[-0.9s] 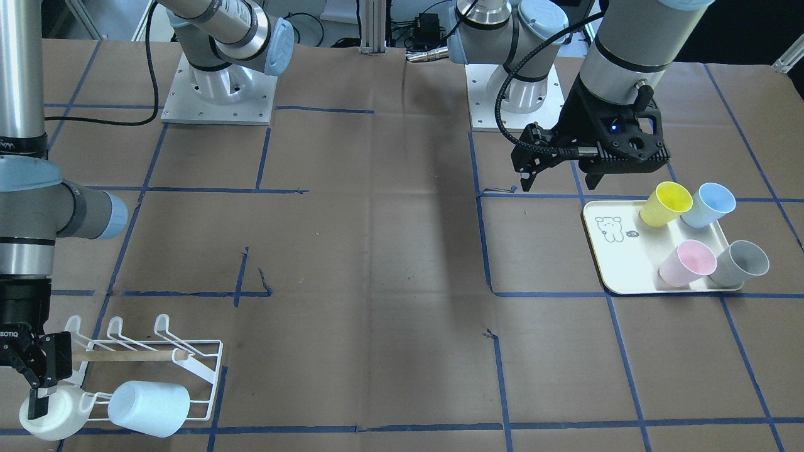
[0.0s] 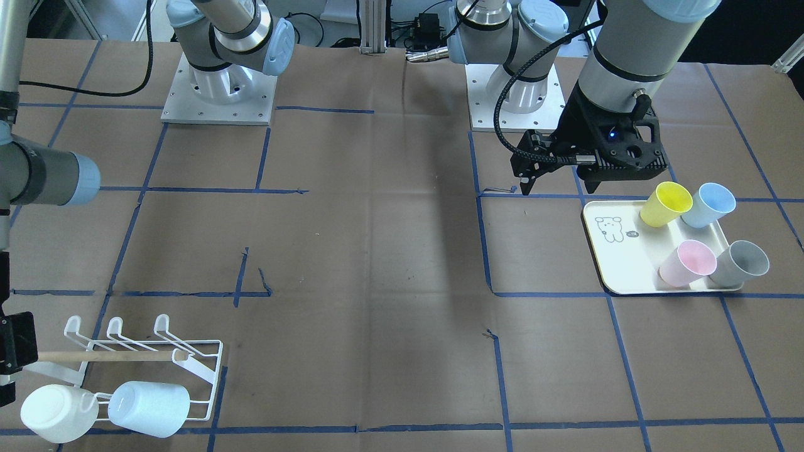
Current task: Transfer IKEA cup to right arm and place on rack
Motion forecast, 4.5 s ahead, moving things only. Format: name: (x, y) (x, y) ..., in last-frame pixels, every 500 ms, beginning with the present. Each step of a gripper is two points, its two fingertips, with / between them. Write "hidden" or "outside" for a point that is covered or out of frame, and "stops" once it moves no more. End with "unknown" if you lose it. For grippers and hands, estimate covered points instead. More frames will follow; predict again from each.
robot's right gripper: outside (48, 344)/outside (119, 285)/(55, 282) (183, 190)/(118, 185) (188, 133)/(119, 129) (188, 127)/(119, 123) (192, 129)/(124, 125) (207, 128)/(141, 124) (219, 129)/(154, 127) (220, 132)/(156, 129)

